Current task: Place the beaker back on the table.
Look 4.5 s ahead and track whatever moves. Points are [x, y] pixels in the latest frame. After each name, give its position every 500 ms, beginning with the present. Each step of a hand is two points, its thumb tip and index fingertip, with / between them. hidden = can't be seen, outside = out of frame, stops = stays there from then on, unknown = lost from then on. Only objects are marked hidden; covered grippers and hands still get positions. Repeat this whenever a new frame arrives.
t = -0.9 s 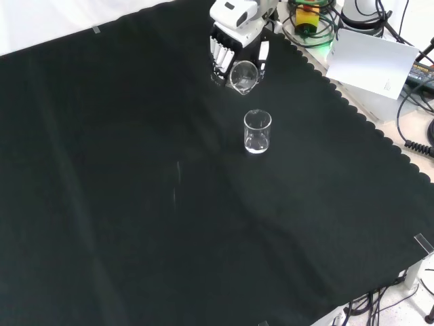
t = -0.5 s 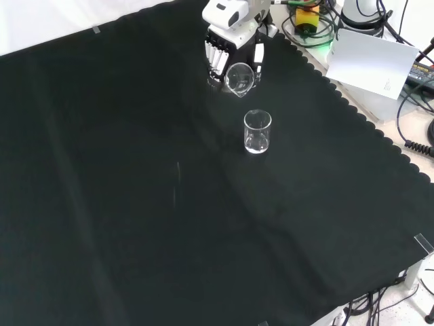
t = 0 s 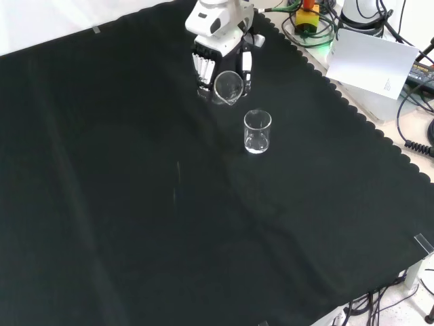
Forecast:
clear glass beaker: [226, 89] [212, 98] [185, 108] [170, 118] [170, 127] [173, 135] [174, 136] [175, 136] [177, 134] [172, 135]
five-fingered robot hand: [245, 92]/[205, 95] [232, 102]/[191, 106] [205, 113]/[164, 115] [191, 122]/[149, 125] [190, 130]/[150, 134] [193, 137]/[154, 143] [195, 138]/[156, 144] [196, 138]/[158, 143] [197, 136]/[159, 141] [191, 134]/[154, 139]

